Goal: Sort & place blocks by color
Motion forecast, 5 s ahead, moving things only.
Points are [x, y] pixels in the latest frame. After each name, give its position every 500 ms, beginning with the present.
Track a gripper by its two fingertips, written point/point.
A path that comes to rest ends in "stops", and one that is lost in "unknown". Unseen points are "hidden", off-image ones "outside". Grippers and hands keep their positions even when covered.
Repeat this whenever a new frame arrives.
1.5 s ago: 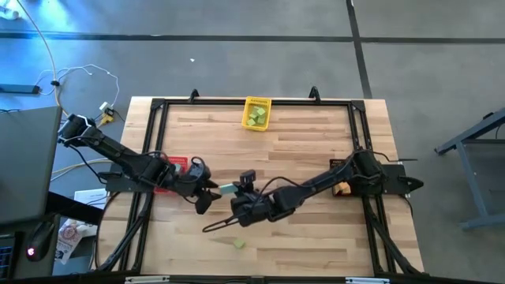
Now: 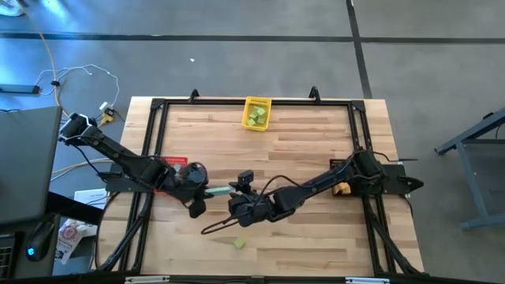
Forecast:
teal block: [219, 191] [202, 182] [185, 174] [175, 167] [175, 167] hidden hidden hidden hidden hidden hidden
robot's left gripper: [213, 193]/[213, 195] [196, 183]/[197, 184] [182, 178]/[183, 179] [171, 171]/[173, 172] [167, 169]/[170, 170] [163, 167]/[171, 170] [183, 167]/[190, 172] [193, 173]/[199, 179] stops
robot's right gripper: [230, 192]/[230, 183] [229, 200]/[229, 190] [229, 200]/[229, 190] [229, 201]/[228, 192] [233, 227]/[230, 217] [240, 238]/[235, 229] [243, 244]/[237, 236] [242, 246]/[235, 238] stops

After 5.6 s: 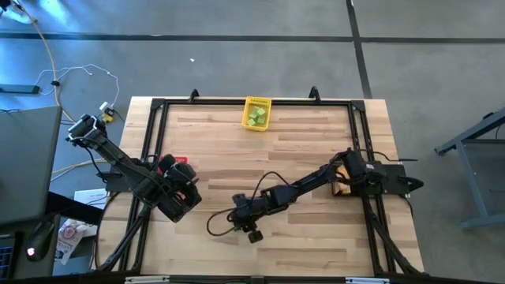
robot's right gripper: [235, 230]/[233, 225] [230, 187]/[230, 181] [235, 142]/[236, 138] [247, 119]/[250, 115] [254, 115]/[259, 110] [244, 122]/[250, 116] [241, 126]/[245, 117] [257, 155]/[258, 143] [287, 161]/[288, 150] [305, 160]/[307, 150] [313, 158]/[315, 149]

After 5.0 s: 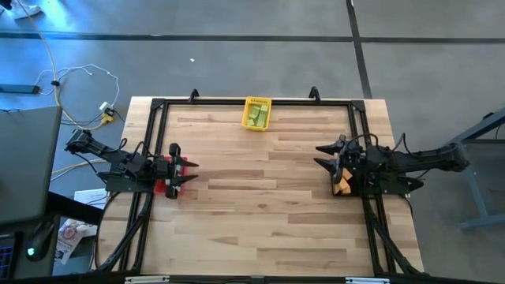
robot's left gripper: [199, 167]/[198, 176] [199, 167]/[198, 176] [199, 167]/[198, 176] [199, 167]/[198, 176] [199, 169]/[198, 178] [185, 177]/[181, 186] stops

